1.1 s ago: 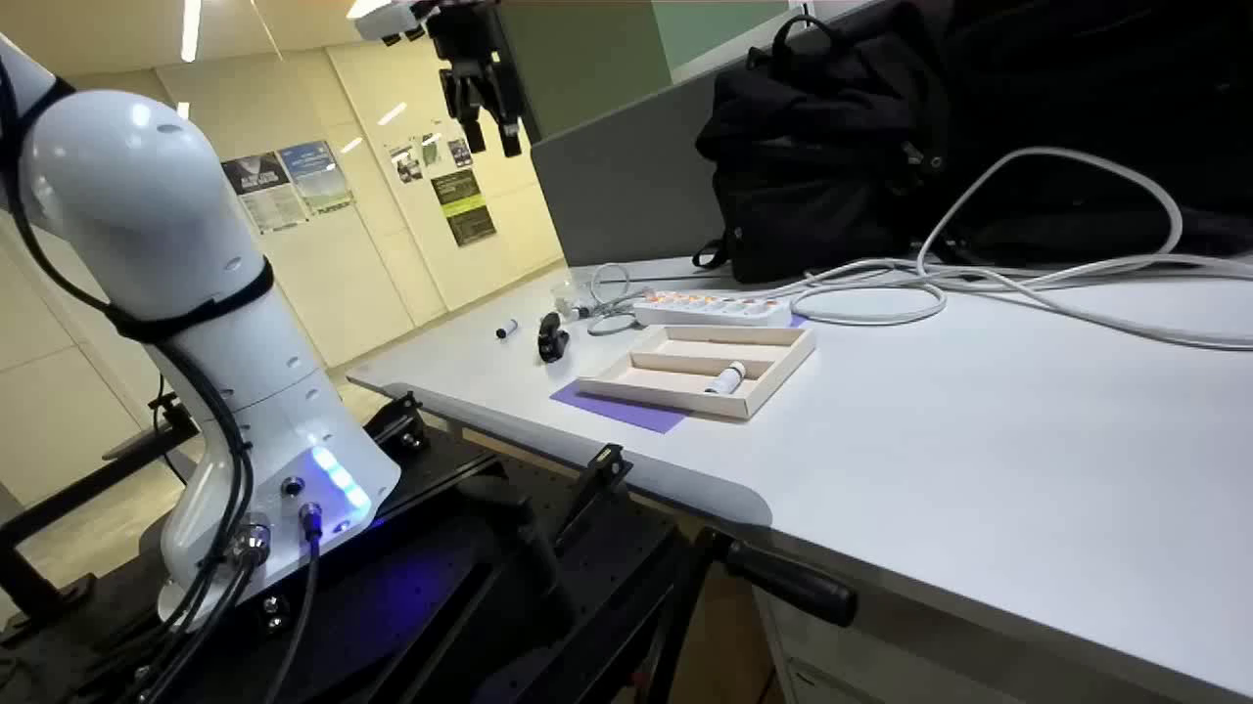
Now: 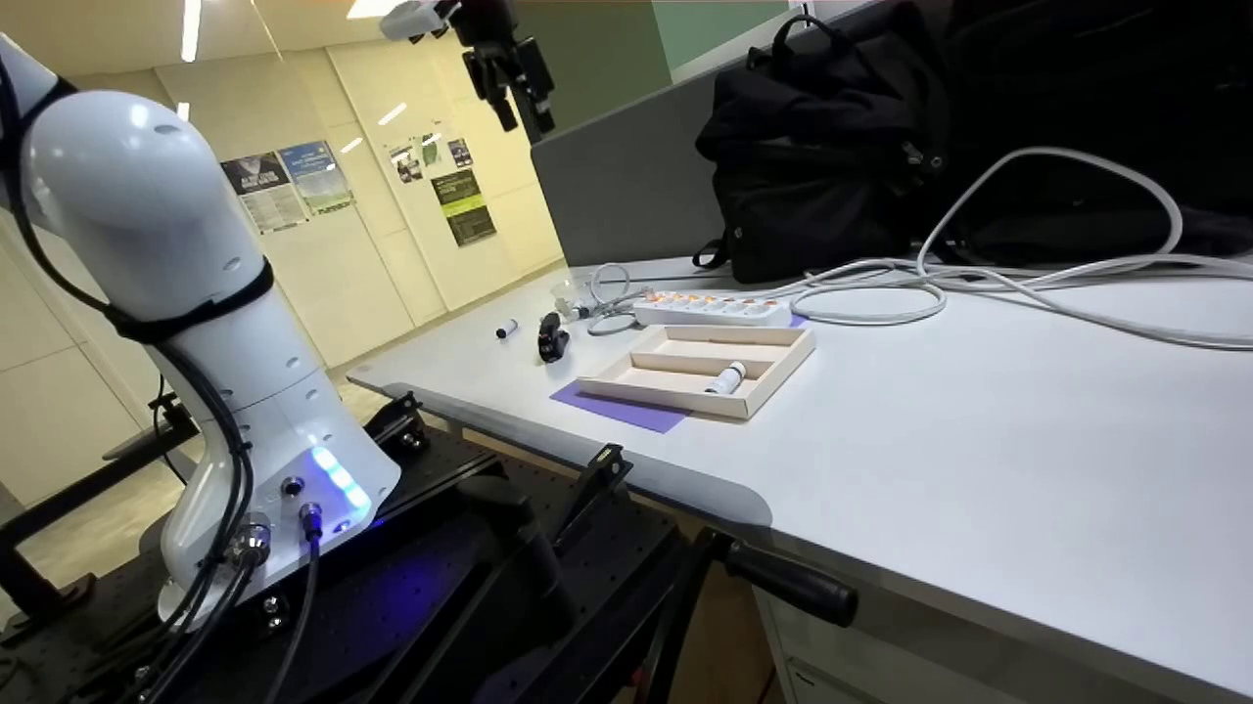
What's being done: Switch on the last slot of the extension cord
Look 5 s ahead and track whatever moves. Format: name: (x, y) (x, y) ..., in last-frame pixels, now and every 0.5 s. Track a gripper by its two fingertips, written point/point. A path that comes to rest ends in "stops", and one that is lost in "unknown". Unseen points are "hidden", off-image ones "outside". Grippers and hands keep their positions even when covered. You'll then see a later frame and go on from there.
black robot gripper: (509, 129)/(544, 131) (620, 97)/(654, 95) (726, 132)/(745, 127) (750, 195)/(756, 193) (758, 239)/(764, 238) (769, 263)/(775, 263) (771, 280)/(777, 280) (775, 293)/(781, 293) (775, 300)/(783, 298) (775, 300)/(782, 298) (767, 282)/(773, 282)

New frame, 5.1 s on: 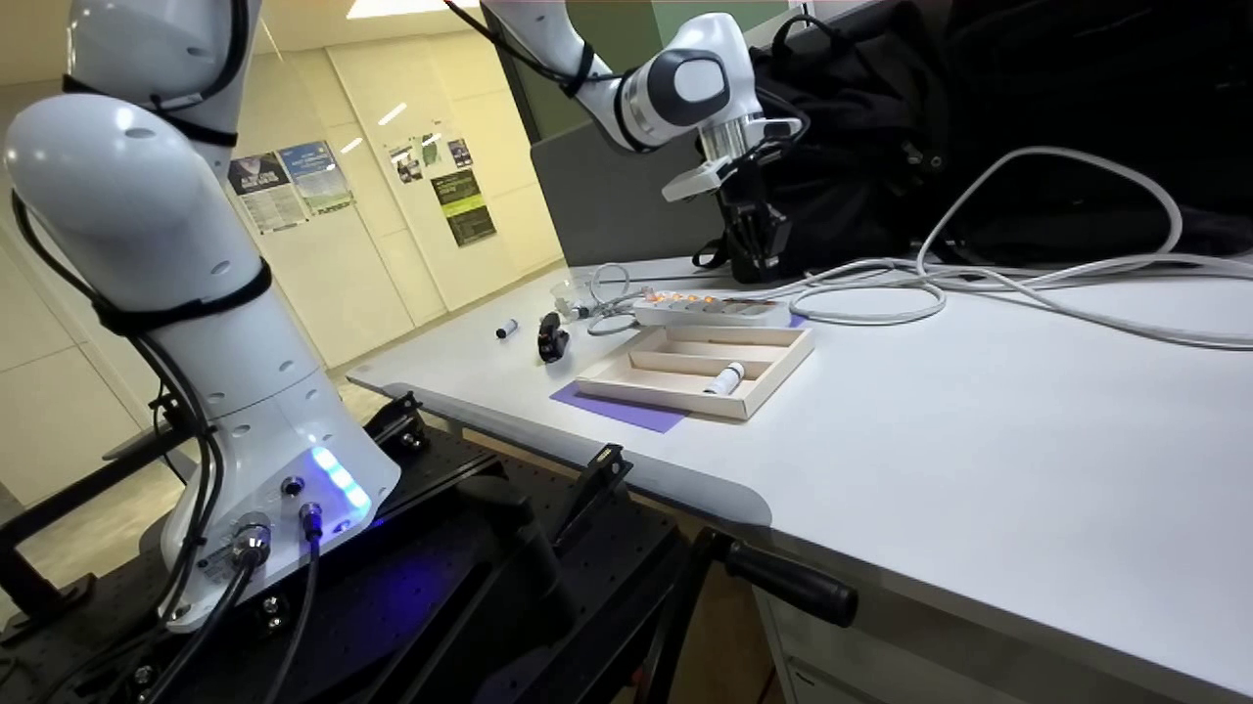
black robot gripper: (765, 280)/(771, 280) (761, 284)/(767, 284) (764, 297)/(769, 295) (769, 307)/(775, 305) (769, 305)/(775, 305) (770, 304)/(777, 304) (771, 304)/(778, 304) (770, 300)/(778, 300) (747, 258)/(754, 258) (724, 217)/(730, 215) (707, 186)/(713, 184)

